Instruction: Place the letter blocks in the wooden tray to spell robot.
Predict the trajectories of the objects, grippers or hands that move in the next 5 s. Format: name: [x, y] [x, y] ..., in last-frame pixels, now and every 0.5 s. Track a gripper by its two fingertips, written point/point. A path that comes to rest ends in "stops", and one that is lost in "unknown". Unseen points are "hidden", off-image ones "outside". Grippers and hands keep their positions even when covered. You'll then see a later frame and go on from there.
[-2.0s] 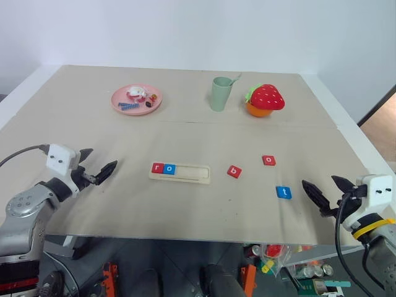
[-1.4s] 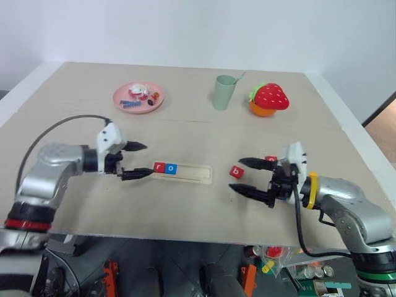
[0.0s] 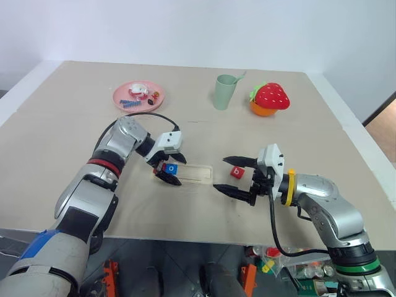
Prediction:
wooden tray: [183, 173] [182, 172] [181, 170] [180, 168] [180, 168] [180, 168] [180, 168] [180, 168] [179, 167] [184, 177] [195, 185]
red letter r block: [160, 168] [160, 167] [158, 166] [157, 165] [157, 166] [157, 166] [158, 165] [158, 165] [157, 164] [161, 169] [172, 174]
blue letter o block: [171, 169] [170, 168] [169, 167] [168, 166] [168, 166] [168, 166] [168, 166] [168, 165] [167, 164] [171, 171] [182, 178]
left gripper: [186, 163]/[181, 184] [185, 164]/[181, 184] [183, 165]/[180, 182] [181, 166]/[179, 181] [180, 152]/[181, 172] [177, 156]/[178, 176] [176, 158]/[177, 179] [176, 158]/[177, 178] [175, 157]/[177, 176] [180, 164]/[176, 185] [192, 172]/[184, 193]
right gripper: [213, 185]/[223, 159] [212, 185]/[222, 160] [213, 186]/[223, 160] [213, 187]/[223, 161] [214, 189]/[223, 163] [216, 192]/[225, 166] stops

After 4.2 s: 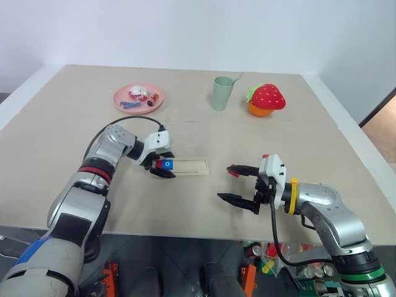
wooden tray: [179, 167] [187, 183] [200, 187] [206, 185] stops
red letter r block: [157, 164] [163, 173] [178, 176] [183, 174] stops
blue letter o block: [167, 164] [173, 176] [187, 179] [193, 177] stops
left gripper: [175, 157]/[176, 176] [184, 170]/[176, 191] [198, 173]/[189, 194] [203, 169]/[195, 192] [201, 161]/[194, 185] [191, 161]/[191, 187] [180, 168]/[187, 196] [179, 174]/[185, 204] [180, 177]/[187, 207] [176, 178]/[187, 208] [176, 179]/[188, 208]
right gripper: [217, 194]/[226, 168] [217, 191]/[225, 165] [216, 193]/[225, 167] [216, 194]/[226, 168] [221, 187]/[233, 163] [227, 175]/[243, 156] [230, 170]/[246, 153] [233, 171]/[249, 154] [231, 173]/[246, 155] [225, 175]/[239, 158] [228, 170]/[239, 158]

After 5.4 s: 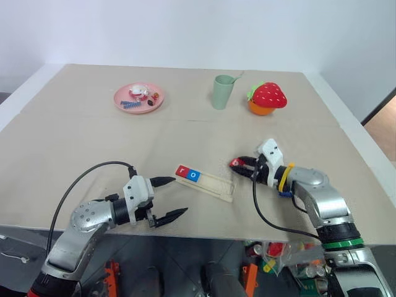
red letter b block: [236, 163] [217, 167] [207, 177] [205, 178] stops
left gripper: [176, 179]/[188, 209] [170, 175]/[185, 202] [170, 176]/[186, 202] [172, 175]/[187, 202] [174, 174]/[189, 202] [177, 175]/[191, 202] [177, 177]/[191, 203] [175, 179]/[190, 206] [178, 182]/[192, 210] [179, 184]/[192, 212] [182, 185]/[194, 215]
right gripper: [231, 166]/[239, 158] [211, 171]/[218, 161] [200, 182]/[206, 170] [199, 182]/[204, 170] [198, 184]/[206, 169] [199, 183]/[208, 166] [203, 182]/[208, 173] [203, 190]/[207, 185] [203, 191]/[206, 188] [203, 189]/[206, 185] [219, 170]/[232, 164]

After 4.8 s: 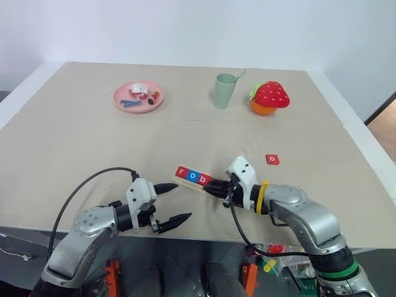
red letter o block: [272, 160] [272, 160] [272, 160] hidden hidden hidden hidden [252, 169] [251, 167] [251, 167] [256, 161]
left gripper: [179, 185]/[192, 213] [186, 184]/[196, 217] [190, 183]/[200, 215] [189, 186]/[199, 218] [188, 188]/[198, 222] [187, 191]/[197, 225] [189, 191]/[198, 225] [193, 189]/[202, 223] [191, 190]/[201, 223] stops
right gripper: [203, 189]/[207, 182] [242, 142]/[268, 137] [256, 156]/[283, 153] [253, 161]/[276, 159] [250, 164]/[268, 164] [246, 168]/[261, 170] [246, 151]/[268, 149] [245, 150]/[270, 139] [246, 169]/[257, 148] [245, 175]/[253, 153] [248, 169]/[258, 151]

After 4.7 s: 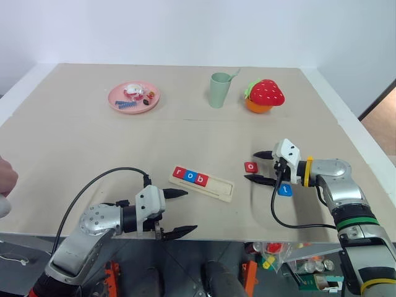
red letter o block: [251, 167] [258, 157] [266, 147] [258, 151] [231, 172] [217, 177] [213, 179] [215, 180] stops
left gripper: [188, 192]/[198, 226] [190, 190]/[199, 224] [191, 188]/[201, 222] [193, 188]/[202, 221] [191, 186]/[201, 219] [186, 180]/[199, 209] [184, 179]/[197, 208] [184, 179]/[196, 208] [184, 179]/[197, 208] [183, 181]/[195, 210] [182, 183]/[194, 212]
right gripper: [244, 176]/[253, 155] [251, 164]/[261, 148] [259, 152]/[269, 141] [252, 156]/[261, 146] [226, 178]/[233, 166] [213, 183]/[219, 170] [209, 184]/[215, 172] [211, 186]/[216, 173] [211, 187]/[217, 175] [214, 181]/[220, 168] [223, 173]/[228, 166]

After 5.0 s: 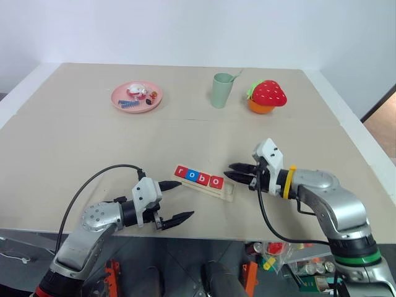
blue letter t block: hidden hidden hidden hidden [285, 190] [284, 188] [283, 188] [275, 179] [256, 160] [246, 168] [242, 170]
left gripper: [182, 183]/[194, 212] [183, 181]/[197, 209] [185, 180]/[198, 208] [186, 180]/[198, 209] [187, 180]/[199, 210] [192, 184]/[202, 215] [194, 184]/[203, 216] [192, 184]/[202, 215] [188, 181]/[198, 210] [186, 178]/[196, 207] [186, 178]/[195, 208]
right gripper: [223, 173]/[228, 166] [222, 179]/[224, 174] [223, 177]/[227, 173] [227, 162]/[241, 156] [231, 148]/[254, 139] [272, 171]/[300, 173] [271, 181]/[294, 183] [267, 178]/[282, 178] [248, 160]/[264, 160] [238, 168]/[254, 169] [239, 161]/[260, 160]

